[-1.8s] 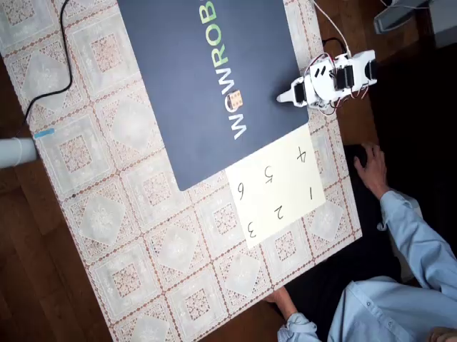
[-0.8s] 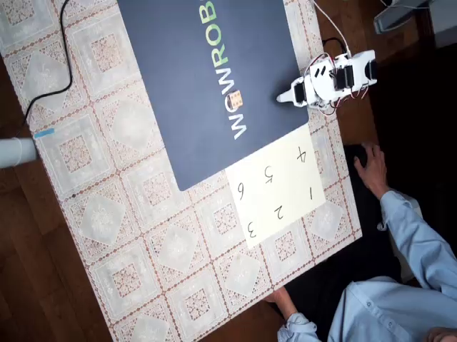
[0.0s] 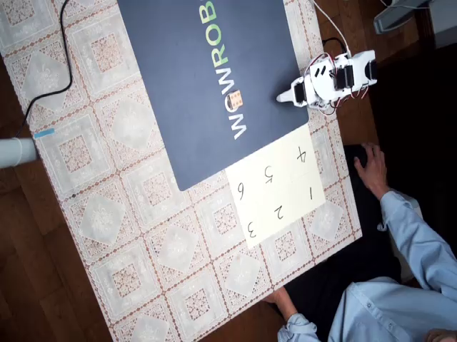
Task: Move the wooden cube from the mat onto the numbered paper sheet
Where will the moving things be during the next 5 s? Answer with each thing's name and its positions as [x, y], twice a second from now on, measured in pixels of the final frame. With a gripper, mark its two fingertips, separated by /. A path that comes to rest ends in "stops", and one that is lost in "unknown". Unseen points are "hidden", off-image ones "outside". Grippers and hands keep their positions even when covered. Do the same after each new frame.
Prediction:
wooden cube: [235, 100] [235, 100] [235, 99] [234, 99] [243, 108] [254, 120] [260, 136] [256, 164] [252, 188] [248, 189] [245, 183]
gripper: [277, 98]/[277, 98] [264, 85]/[261, 86] [239, 87]/[229, 90] [239, 99]/[229, 104] [242, 102]/[237, 106] [247, 105]/[243, 110] [273, 141]/[271, 148] [253, 158]/[250, 164] [261, 190]/[259, 197] [255, 189]/[252, 196] [250, 181]/[247, 188]

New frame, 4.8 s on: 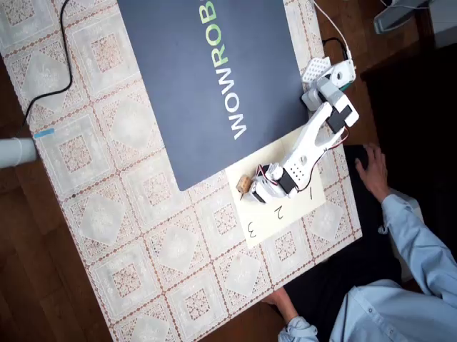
gripper: [251, 185]/[248, 192] [251, 182]/[247, 189] [251, 181]/[246, 190] [259, 180]/[253, 191] [283, 124]/[283, 124] [281, 110]/[281, 110] [279, 109]/[279, 109] [278, 107]/[278, 107] [278, 107]/[277, 107] [278, 106]/[278, 107] [275, 108]/[274, 108]

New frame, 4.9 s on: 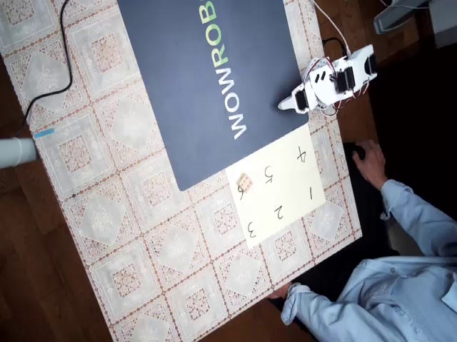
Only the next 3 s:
gripper: [278, 107]/[278, 107] [267, 112]/[267, 112] stops

